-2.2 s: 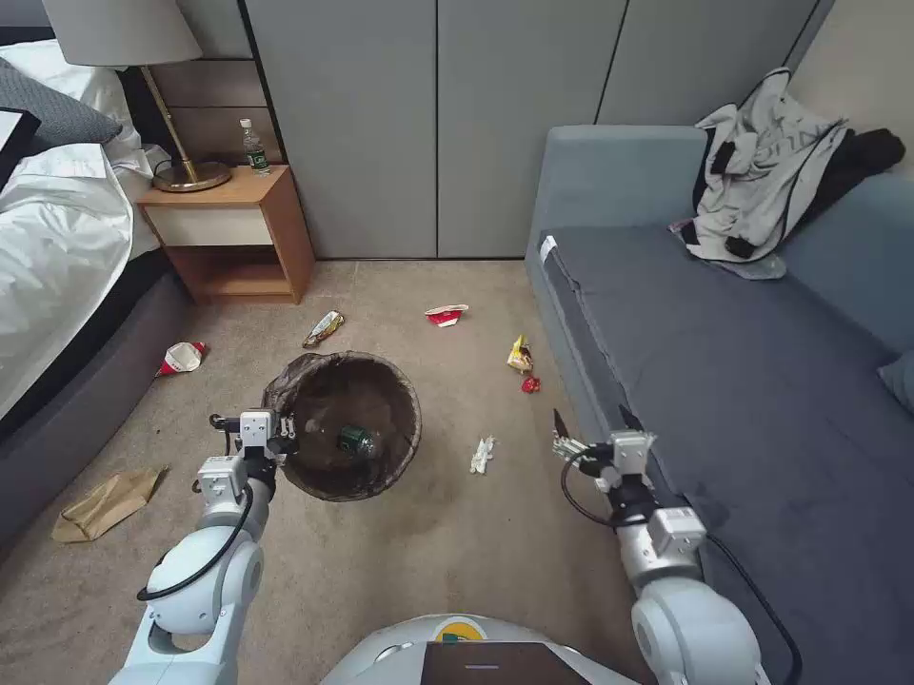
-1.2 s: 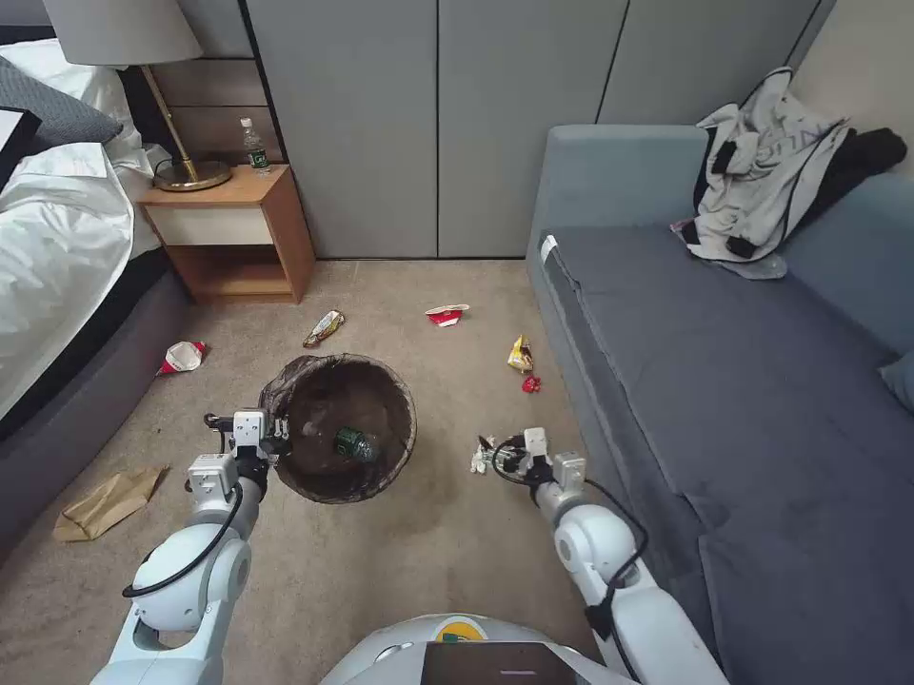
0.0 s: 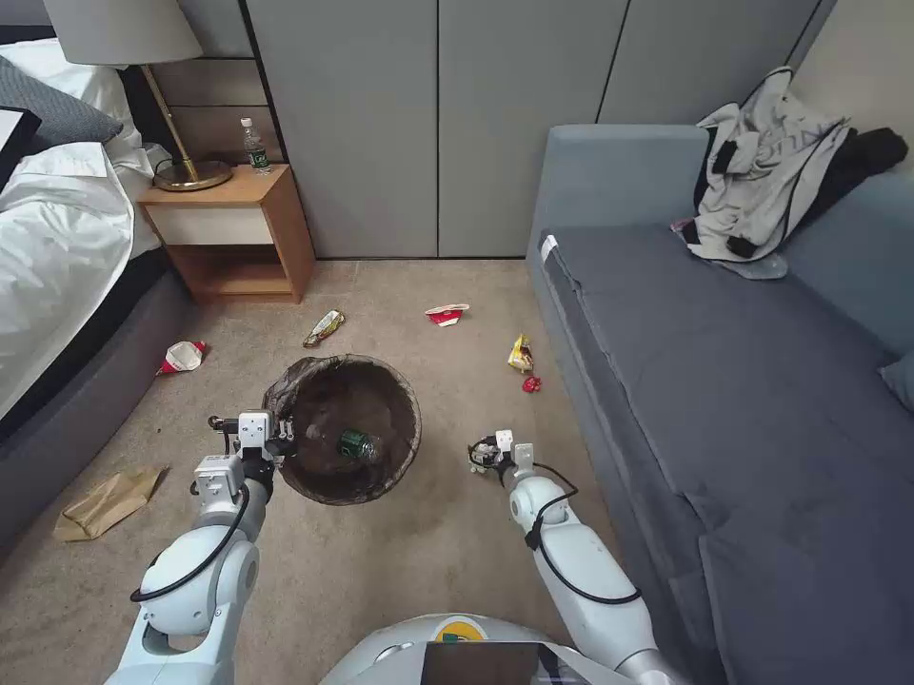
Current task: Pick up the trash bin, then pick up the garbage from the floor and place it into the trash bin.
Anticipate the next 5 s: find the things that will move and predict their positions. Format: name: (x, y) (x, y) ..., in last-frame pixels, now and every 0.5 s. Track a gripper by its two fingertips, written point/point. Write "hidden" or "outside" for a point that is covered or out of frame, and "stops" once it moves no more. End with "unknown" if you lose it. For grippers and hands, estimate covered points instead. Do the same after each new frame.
dark round trash bin: (344, 431) (344, 432) (346, 432) (346, 432) (349, 432) (352, 430) (355, 430) (358, 432) (364, 435) stops
crumpled white tissue: (483, 455) (483, 455) (483, 455) (483, 455) (484, 454) (490, 447) (499, 428) (501, 393) (440, 382) (378, 403) (369, 446)
green-labelled plastic bottle: (354, 445) (354, 447) (356, 447) (358, 447) (359, 447) (363, 445) (366, 445) (368, 448) (373, 453) stops
robot's left gripper: (289, 399)/(291, 399) (290, 402)/(292, 402) (291, 402)/(293, 402) (292, 402)/(294, 401) (294, 402)/(296, 402) (298, 401)/(300, 401) (300, 398)/(302, 398) (304, 402)/(306, 402) (313, 405)/(315, 405) stops
robot's right gripper: (504, 444)/(466, 448) (504, 452)/(467, 456) (495, 456)/(466, 461) (492, 461)/(464, 465) (485, 463)/(467, 466) (482, 462)/(482, 462) (503, 433)/(503, 433) (500, 392)/(500, 393) (437, 385)/(437, 385) (370, 419)/(370, 419) (375, 414)/(350, 428)

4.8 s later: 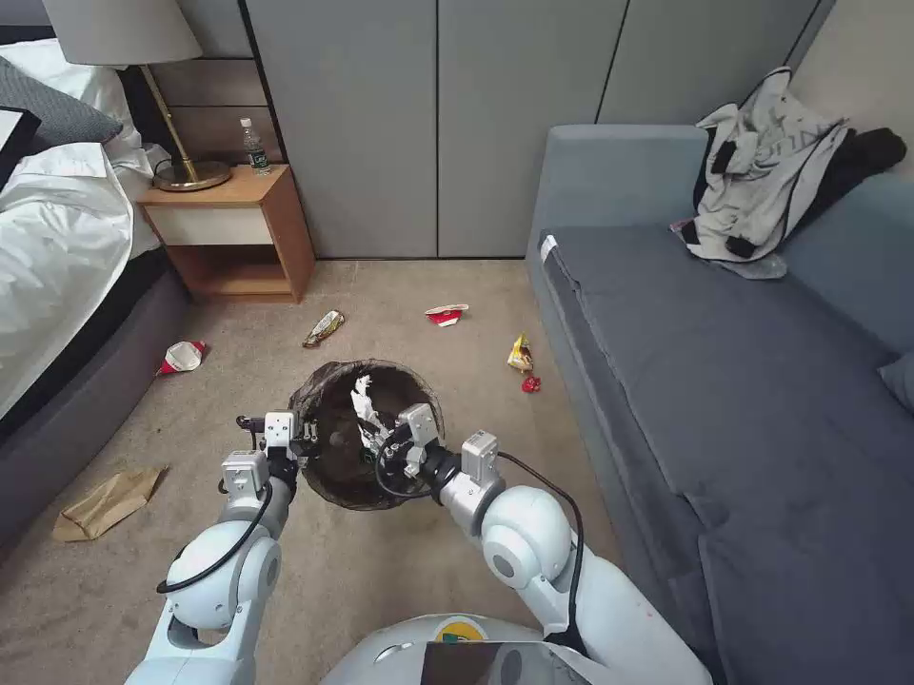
crumpled white tissue: (366, 405) (372, 468) stops
small red wrapper: (531, 384) (531, 384) (531, 384) (531, 384) (531, 384) (531, 384) (531, 386) (533, 396) (536, 411) (540, 426) (546, 452)
yellow snack wrapper: (520, 355) (520, 355) (520, 355) (520, 355) (520, 355) (520, 355) (520, 357) (521, 365) (524, 379) (527, 393) (533, 414)
robot's right gripper: (369, 418)/(355, 426) (384, 407)/(342, 432) (428, 368)/(375, 392) (520, 351)/(465, 364) (621, 375)/(556, 382) (643, 408)/(576, 411) (643, 410)/(577, 413) (637, 416)/(571, 418) (626, 417)/(562, 421) (622, 419)/(558, 424) (617, 422)/(554, 427)

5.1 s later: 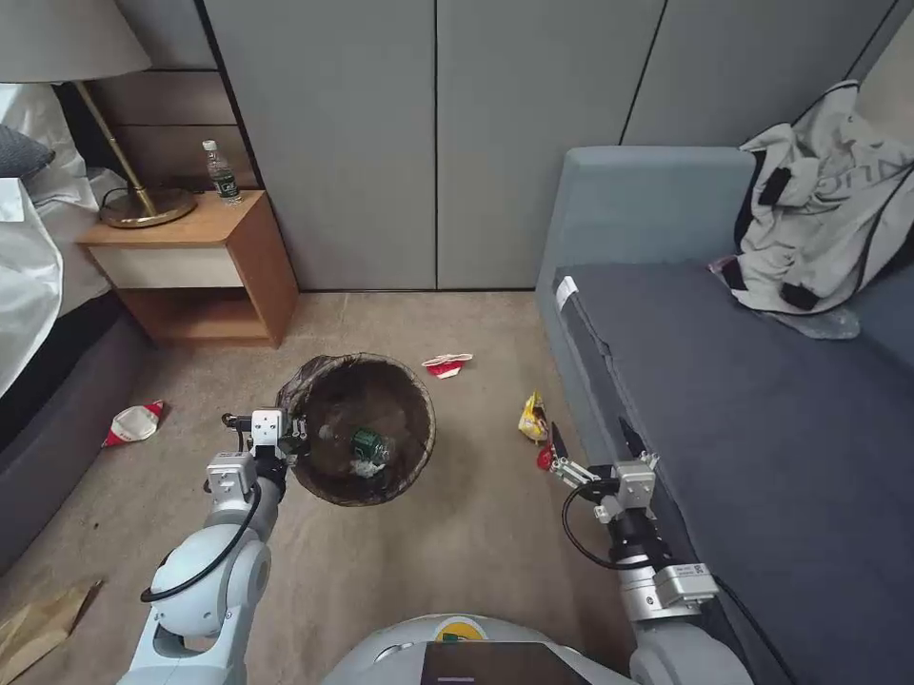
small red wrapper: (547, 458) (554, 494) hidden (557, 502) (557, 502) (557, 502) (557, 502) (557, 502) (557, 504) (558, 508) (561, 499)
yellow snack wrapper: (534, 420) (543, 448) stops
robot's right gripper: (617, 423)/(553, 427) (614, 426)/(551, 430) (578, 451)/(523, 457) (554, 482)/(506, 486) (551, 495)/(507, 495) (568, 507)/(526, 499) (574, 507)/(532, 498) (574, 507)/(533, 498) (568, 510)/(536, 503) (560, 517)/(544, 514) (555, 506)/(555, 506)

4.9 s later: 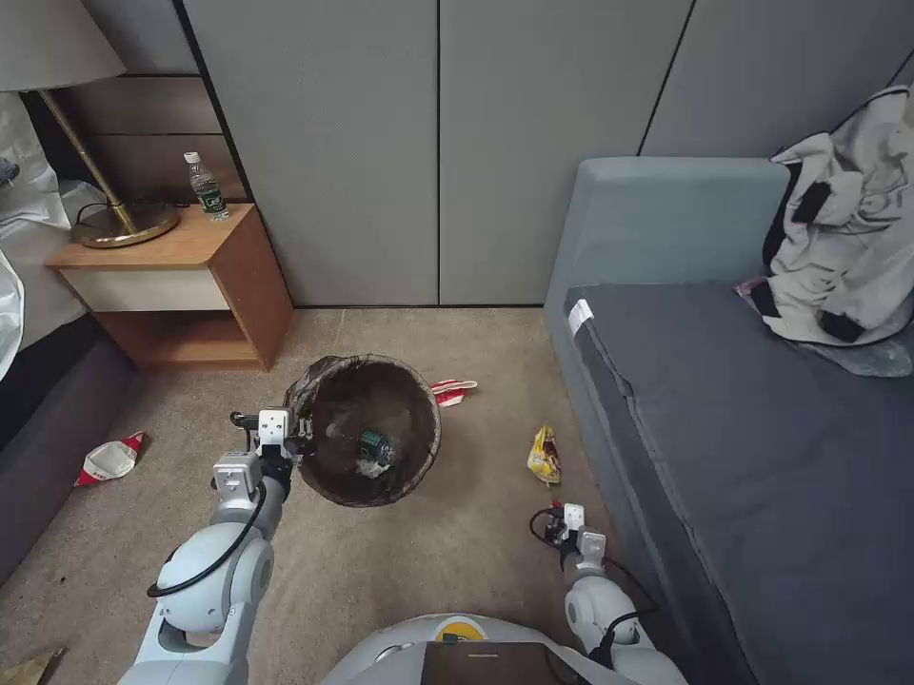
dark round trash bin: (364, 431) (364, 430) (371, 437) (382, 439) (387, 440) (386, 439) (382, 437) (376, 435) stops
crumpled white tissue: (373, 467) (373, 465) (380, 475) (388, 477) (391, 478) (388, 476) (381, 473) (375, 470) stops
small red wrapper: (558, 511) (571, 449) (520, 371) (445, 391) (411, 417) (397, 461) (386, 482) stops
green-labelled plastic bottle: (374, 445) (374, 444) (378, 454) (388, 456) (391, 458) (390, 458) (386, 456) (381, 451) stops
robot's left gripper: (310, 398)/(313, 398) (311, 397)/(313, 397) (320, 405)/(322, 405) (331, 406)/(333, 406) (335, 405)/(337, 405) (335, 405)/(337, 405) (332, 405)/(334, 405) (324, 402)/(325, 402) stops
robot's right gripper: (553, 513)/(553, 513) (565, 446)/(565, 446) (504, 368)/(504, 368) (416, 393)/(416, 393) (402, 401)/(383, 412) (418, 392)/(370, 420) (443, 371)/(390, 396) (555, 351)/(501, 359) (606, 365)/(551, 366) (586, 400)/(538, 398) (571, 427)/(528, 422)

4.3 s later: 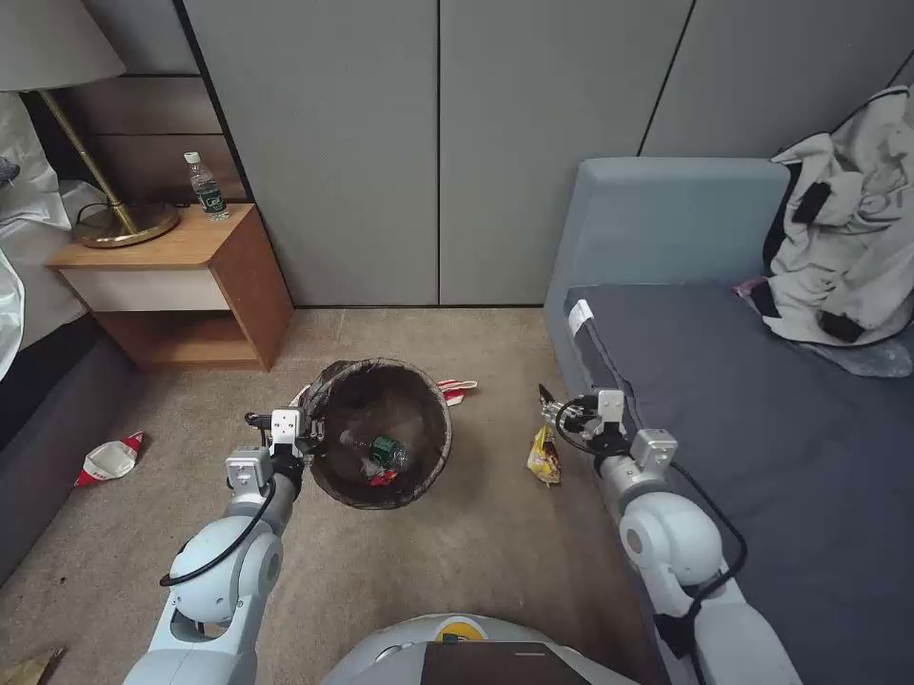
yellow snack wrapper: (544, 455) (544, 455) (544, 455) (544, 455) (541, 454) (539, 452) (536, 451) (536, 451) (539, 444) (539, 419) (536, 384)
robot's right gripper: (593, 384)/(541, 382) (579, 424)/(535, 419) (564, 431)/(523, 427) (560, 447)/(520, 441) (556, 460)/(517, 452) (554, 467)/(524, 462) (544, 471)/(536, 470) (543, 476)/(543, 476) (546, 467)/(546, 466) (548, 439)/(548, 439) (540, 402)/(540, 402)

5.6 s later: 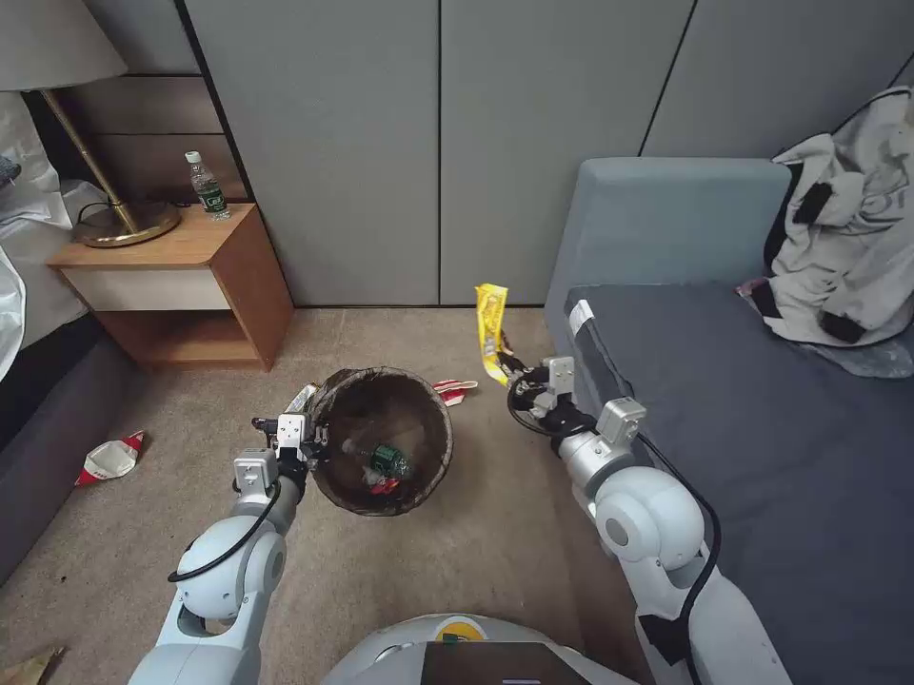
dark round trash bin: (380, 441) (387, 442) (388, 441) (388, 440) (388, 440) (383, 437) (372, 434) (363, 438) (357, 440) stops
crumpled white tissue: (376, 477) (381, 479) (383, 478) (384, 477) (383, 475) (378, 474) (371, 472) (360, 475) (354, 477) stops
small red wrapper: (384, 485) (390, 488) (391, 487) (392, 485) (392, 484) (387, 482) (380, 480) (368, 484) (363, 485) stops
yellow snack wrapper: (494, 335) (424, 351) (418, 393) (412, 434) (412, 444) (410, 442) (403, 439) (393, 442) (387, 444) stops
green-labelled plastic bottle: (384, 459) (390, 464) (391, 463) (392, 461) (392, 460) (387, 457) (379, 456) (367, 459) (361, 461) stops
robot's left gripper: (328, 409)/(330, 409) (336, 410)/(337, 410) (338, 409)/(340, 409) (337, 407)/(339, 407) (338, 407)/(339, 407) (334, 405)/(335, 405) (319, 404)/(321, 403) (311, 407)/(313, 407) (305, 408)/(307, 408) stops
robot's right gripper: (498, 357)/(498, 357) (434, 377)/(434, 377) (403, 412)/(403, 412) (412, 410)/(391, 421) (438, 388)/(390, 411) (515, 335)/(460, 349) (608, 367)/(547, 373) (620, 399)/(558, 402) stops

